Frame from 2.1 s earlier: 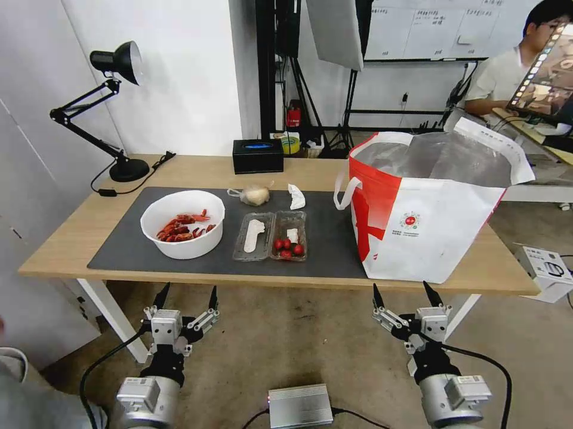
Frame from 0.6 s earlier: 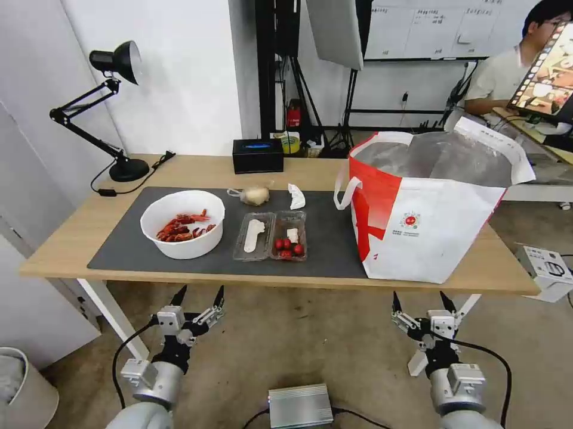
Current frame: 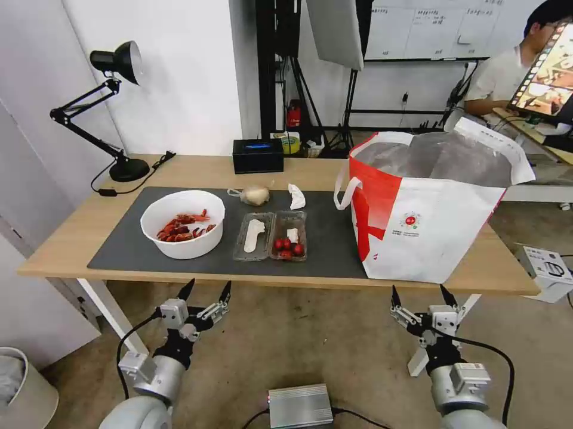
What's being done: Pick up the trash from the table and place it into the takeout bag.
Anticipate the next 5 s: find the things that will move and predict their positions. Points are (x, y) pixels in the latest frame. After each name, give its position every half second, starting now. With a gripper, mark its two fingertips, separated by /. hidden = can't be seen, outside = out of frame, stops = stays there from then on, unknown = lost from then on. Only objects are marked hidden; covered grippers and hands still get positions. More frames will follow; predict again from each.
clear plastic tomato box: (270, 236) (270, 236) (270, 236) (270, 236) (270, 236) (270, 236) (270, 236) (270, 236) (270, 233) (276, 232) (283, 232)
robot's left gripper: (193, 281)/(231, 282) (205, 271)/(238, 269) (228, 269)/(250, 249) (243, 274)/(258, 246) (252, 268)/(266, 239) (255, 270)/(271, 242) (255, 267)/(270, 240) (251, 261)/(267, 236) (246, 252)/(262, 228) (253, 244)/(271, 224) (262, 244)/(287, 233)
robot's right gripper: (442, 288)/(394, 288) (441, 283)/(393, 283) (438, 281)/(390, 282) (432, 278)/(385, 281) (421, 280)/(375, 284) (422, 285)/(376, 289) (423, 290)/(378, 294) (418, 293)/(374, 296) (411, 293)/(368, 297) stops

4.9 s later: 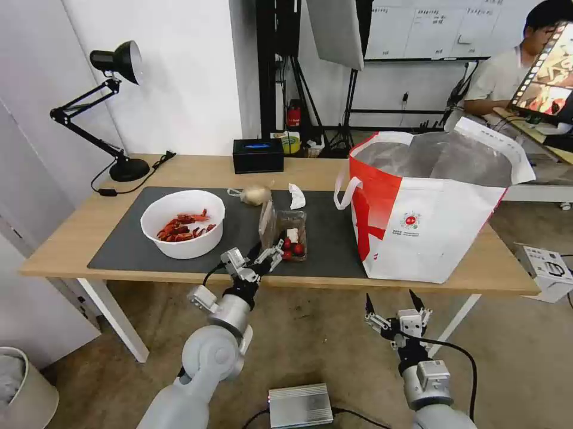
robot's left gripper: (260, 244)/(284, 232) (273, 246)/(302, 242) (249, 249)/(283, 257) (254, 240)/(277, 247) (271, 244)/(275, 246) (274, 242)/(274, 242) (288, 247)/(288, 247) (288, 249)/(288, 249) (289, 249)/(290, 249) stops
robot's right gripper: (411, 293)/(368, 296) (412, 293)/(369, 296) (388, 284)/(349, 285) (349, 271)/(316, 266) (343, 254)/(312, 246) (333, 243)/(305, 232) (326, 236)/(300, 222) (317, 237)/(293, 220) (313, 238)/(290, 220) (310, 237)/(288, 218) (308, 239)/(285, 220)

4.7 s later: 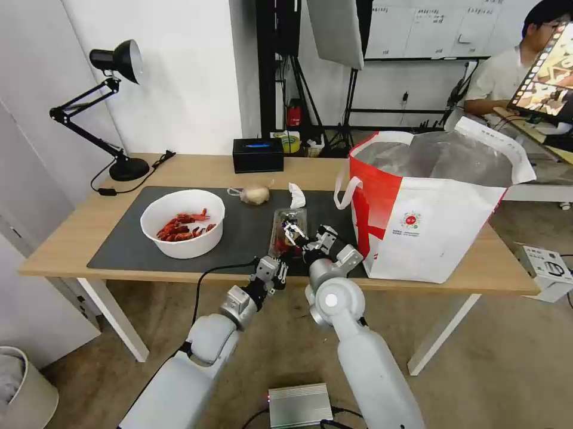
clear plastic tomato box: (288, 234) (288, 234) (288, 234) (285, 234) (284, 234) (282, 233) (285, 228) (296, 216) (337, 179) (379, 142) (416, 114)
robot's left gripper: (294, 249)/(294, 249) (294, 251)/(294, 251) (293, 249)/(293, 249) (292, 250)/(292, 250) (289, 250)/(290, 250) (272, 239)/(289, 248) (233, 237)/(268, 250) (206, 247)/(243, 257) (195, 253)/(233, 261) (196, 254)/(233, 263) (200, 255)/(238, 263)
robot's right gripper: (308, 238)/(286, 220) (308, 239)/(286, 221) (303, 235)/(287, 221) (296, 234)/(293, 231) (295, 233)/(295, 233) (293, 233)/(293, 233) (295, 227)/(295, 227) (298, 218)/(298, 218) (317, 205)/(316, 205) (356, 176)/(356, 176) (444, 103)/(444, 103)

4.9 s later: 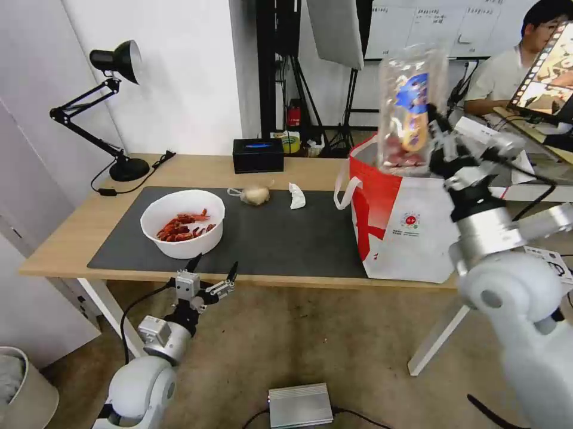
clear plastic tomato box: (412, 112) (430, 124) (444, 137) (440, 155) hidden hidden hidden hidden hidden hidden hidden
robot's left gripper: (200, 255)/(237, 263) (204, 257)/(241, 265) (207, 262)/(244, 271) (208, 262)/(245, 271) (208, 261)/(245, 270) (203, 258)/(240, 267) (190, 257)/(229, 263) (173, 258)/(212, 262) (175, 260)/(214, 265) (175, 259)/(214, 264) (169, 259)/(208, 264)
robot's right gripper: (429, 109)/(429, 109) (465, 108)/(464, 108) (462, 135)/(462, 135) (458, 149)/(458, 148) (458, 154)/(453, 141) (454, 130)/(438, 103) (406, 168)/(369, 164) (375, 218)/(335, 220) (378, 245)/(336, 246) (386, 258)/(342, 257) (381, 264)/(338, 264)

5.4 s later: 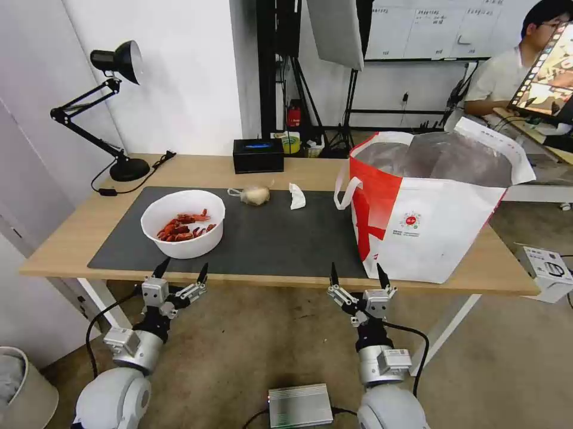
robot's left gripper: (168, 260)/(208, 265) (163, 262)/(203, 266) (153, 265)/(194, 268) (155, 264)/(195, 267) (150, 264)/(191, 267) stops
robot's right gripper: (377, 266)/(334, 266) (355, 255)/(315, 257) (315, 239)/(280, 243) (313, 213)/(280, 217) (311, 193)/(278, 195) (309, 186)/(278, 186) (317, 189)/(287, 186) (319, 196)/(289, 192) (313, 202)/(291, 199) (307, 204)/(302, 204) (303, 205)/(303, 205)

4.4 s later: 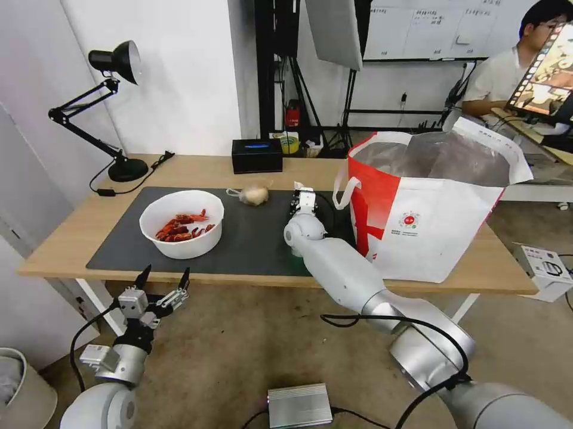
crumpled white tissue: (299, 194) (297, 191) (295, 188) (294, 185) (289, 186) (293, 191) (321, 190) (367, 170) (407, 148) (441, 122) (458, 118)
robot's left gripper: (149, 268)/(189, 269) (149, 268)/(189, 270) (147, 268)/(187, 269) (142, 269)/(183, 270) (142, 271)/(184, 272) (146, 266)/(188, 268) (143, 270)/(185, 272) (154, 271)/(195, 274) (161, 270)/(202, 273) (159, 270)/(200, 273) (165, 266)/(206, 270)
robot's right gripper: (308, 204)/(300, 203) (303, 205)/(303, 205) (300, 203)/(300, 203) (296, 195)/(295, 195) (293, 192)/(292, 192) (288, 197)/(288, 197) (324, 212)/(324, 213) (360, 198)/(360, 199) (410, 141)/(410, 141) (452, 109)/(451, 109) (446, 133)/(446, 133)

